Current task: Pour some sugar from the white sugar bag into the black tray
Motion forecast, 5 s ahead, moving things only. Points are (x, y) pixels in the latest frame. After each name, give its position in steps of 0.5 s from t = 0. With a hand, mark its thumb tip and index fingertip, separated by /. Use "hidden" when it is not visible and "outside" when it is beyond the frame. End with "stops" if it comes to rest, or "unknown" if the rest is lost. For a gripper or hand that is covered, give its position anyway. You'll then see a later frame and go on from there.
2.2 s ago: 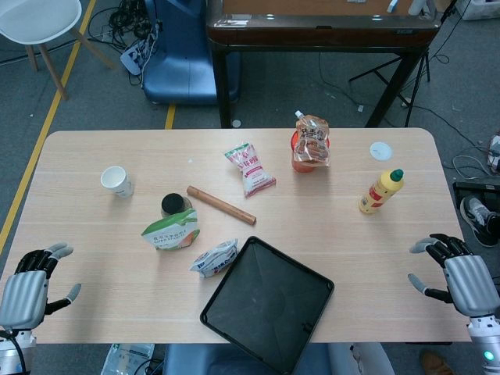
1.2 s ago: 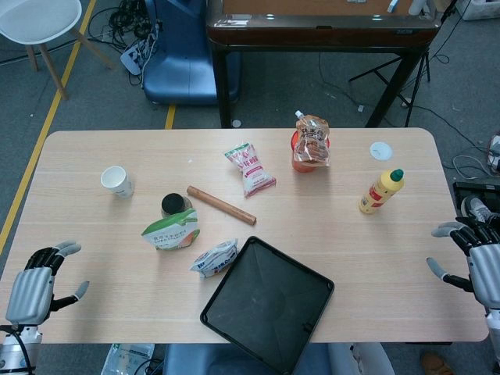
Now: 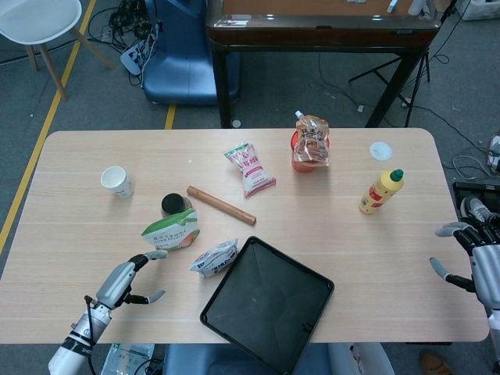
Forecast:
white sugar bag: (215, 259) (215, 259) (215, 259) (216, 263) (216, 263) (213, 259) (209, 253) (219, 265) (231, 279) (225, 274) (214, 263)
left robot hand: (164, 291)/(167, 253) (187, 286)/(191, 248) (204, 282)/(208, 244) (214, 278)/(219, 237) (218, 277)/(223, 238) (216, 271)/(223, 245) (208, 263)/(218, 237) (215, 270)/(227, 243) (228, 282)/(242, 260) (222, 277)/(234, 258) (209, 268)/(220, 250)
right robot hand: (431, 259)/(436, 234) (435, 261)/(440, 236) (437, 262)/(442, 237) (440, 262)/(445, 237) (441, 262)/(446, 237) (441, 262)/(446, 237) (439, 262)/(445, 237) (440, 264)/(446, 239) (442, 266)/(448, 241) (444, 266)/(450, 241) (446, 266)/(452, 241)

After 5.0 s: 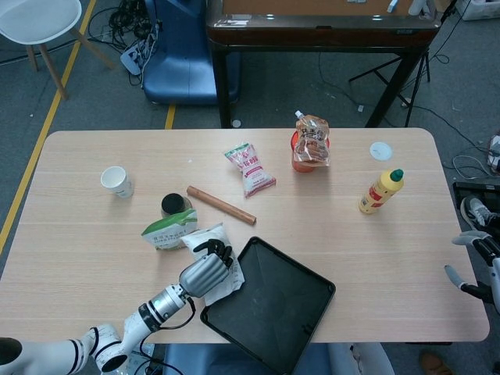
white sugar bag: (214, 263) (206, 260) (212, 270) (223, 270) (221, 258) (210, 254) (206, 255) (209, 258) (209, 261) (210, 264) (212, 268)
left robot hand: (209, 268)/(220, 250) (202, 265)/(202, 250) (208, 274)/(207, 259) (220, 274)/(234, 252) (213, 263)/(226, 240) (201, 267)/(210, 238) (200, 270)/(207, 241) (207, 272)/(213, 236) (207, 277)/(214, 230) (207, 284)/(216, 234) (208, 290)/(218, 240)

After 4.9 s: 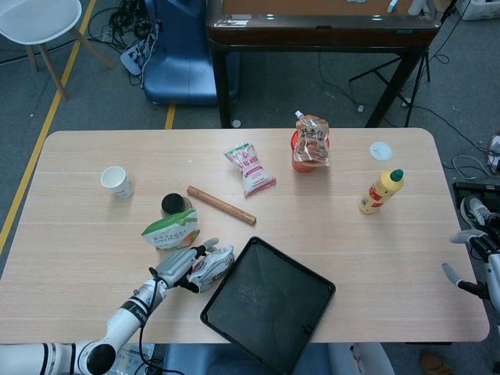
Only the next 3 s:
left robot hand: (208, 290)/(218, 240) (207, 292)/(219, 243) (205, 289)/(217, 239) (204, 280)/(216, 228) (190, 256)/(193, 201) (135, 237)/(126, 181) (85, 262)/(71, 210)
right robot hand: (444, 264)/(450, 240) (444, 264)/(450, 240) (443, 263)/(449, 239) (441, 262)/(447, 238) (440, 261)/(446, 237) (432, 261)/(436, 236) (415, 263)/(416, 239)

